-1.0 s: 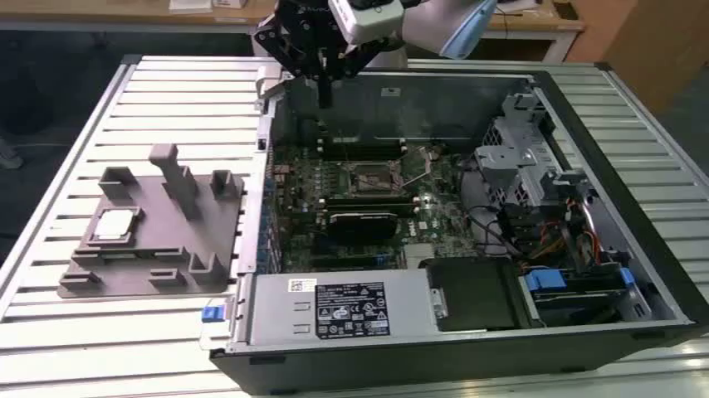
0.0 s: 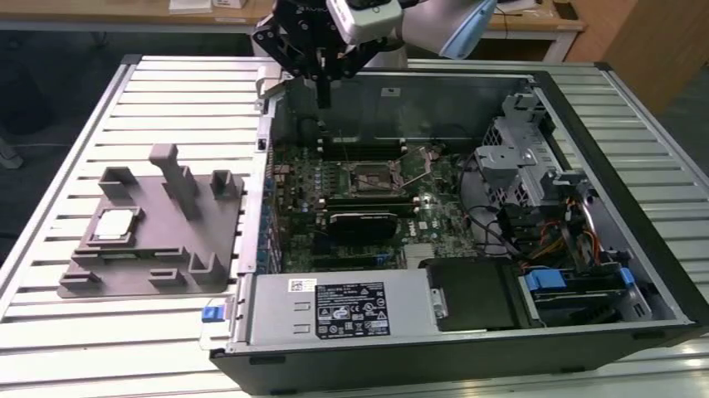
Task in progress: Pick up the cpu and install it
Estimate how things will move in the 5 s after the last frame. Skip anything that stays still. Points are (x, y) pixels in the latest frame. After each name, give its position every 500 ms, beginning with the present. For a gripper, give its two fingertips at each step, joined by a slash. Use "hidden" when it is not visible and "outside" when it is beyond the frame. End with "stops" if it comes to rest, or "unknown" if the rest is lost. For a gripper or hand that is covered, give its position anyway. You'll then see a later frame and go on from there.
gripper: (326, 112)/(326, 112) (325, 112)/(324, 112) (323, 112)/(322, 112) (321, 112)/(320, 112) (319, 112)/(318, 112) (316, 112)/(316, 112) (314, 112)/(314, 112) (312, 112)/(311, 112) (310, 112)/(309, 112) stops

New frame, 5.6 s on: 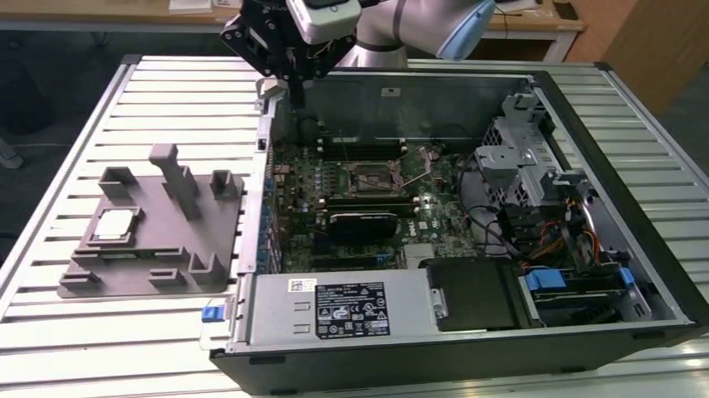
gripper: (301, 112)/(301, 112) (298, 112)/(297, 112) (295, 112)/(294, 112) (292, 112)/(291, 112) (288, 112)/(288, 112) (285, 112)/(285, 112) (282, 112)/(282, 112) (279, 112)/(279, 112) (276, 112)/(276, 112) (273, 112)/(273, 112) (270, 112)/(269, 112)

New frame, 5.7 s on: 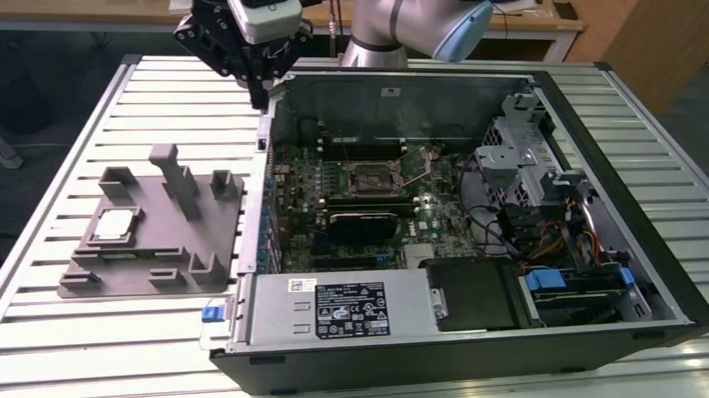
gripper: (265, 112)/(264, 112) (261, 112)/(261, 112) (258, 112)/(257, 112) (255, 112)/(254, 112) (251, 112)/(250, 112) (246, 112)/(246, 112) (242, 112)/(241, 112) (237, 112)/(237, 112) (233, 112)/(233, 112) (229, 112)/(228, 112) (224, 112)/(223, 112)

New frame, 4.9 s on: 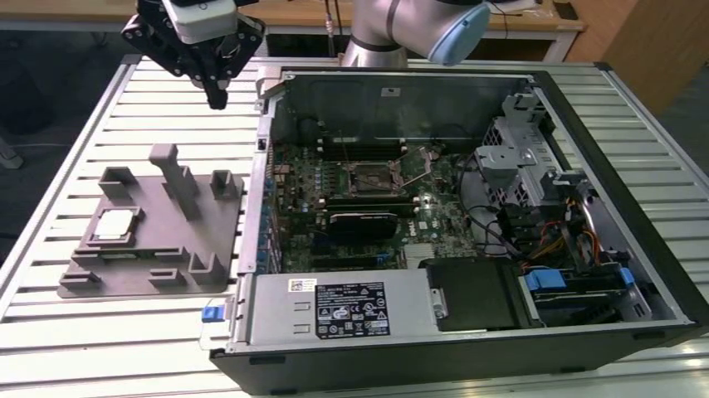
gripper: (225, 112)/(225, 112) (220, 112)/(219, 112) (215, 112)/(214, 112) (210, 112)/(209, 112) (205, 112)/(204, 112) (200, 112)/(199, 112) (194, 112)/(194, 112) (190, 112)/(189, 112) (184, 112)/(184, 112) (179, 112)/(179, 112) (174, 112)/(174, 112)

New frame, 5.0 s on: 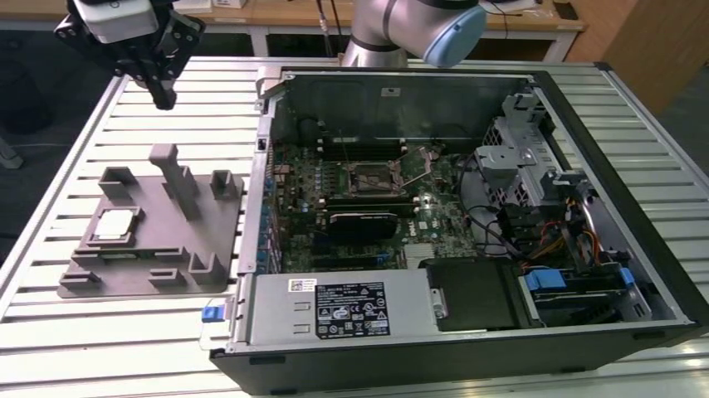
gripper: (174, 112)/(174, 112) (169, 112)/(169, 112) (164, 113)/(164, 113) (159, 113)/(158, 113) (154, 113)/(154, 113) (150, 115)/(149, 115) (146, 118)/(145, 118) (143, 122)/(142, 122) (139, 126)/(139, 126) (136, 130)/(136, 130) (134, 133)/(133, 133)

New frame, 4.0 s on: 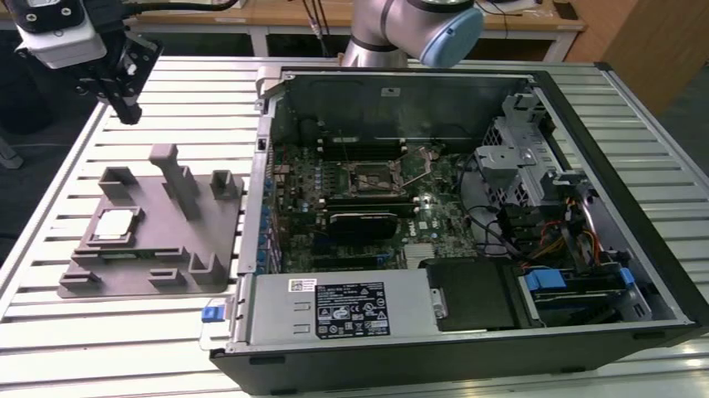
gripper: (139, 126)/(139, 126) (136, 130)/(136, 130) (134, 133)/(133, 133) (131, 136)/(131, 136) (129, 139)/(129, 139) (127, 141)/(127, 141) (125, 144)/(125, 144) (123, 146)/(123, 146) (121, 148)/(121, 147) (119, 149)/(119, 149) (117, 151)/(116, 151)

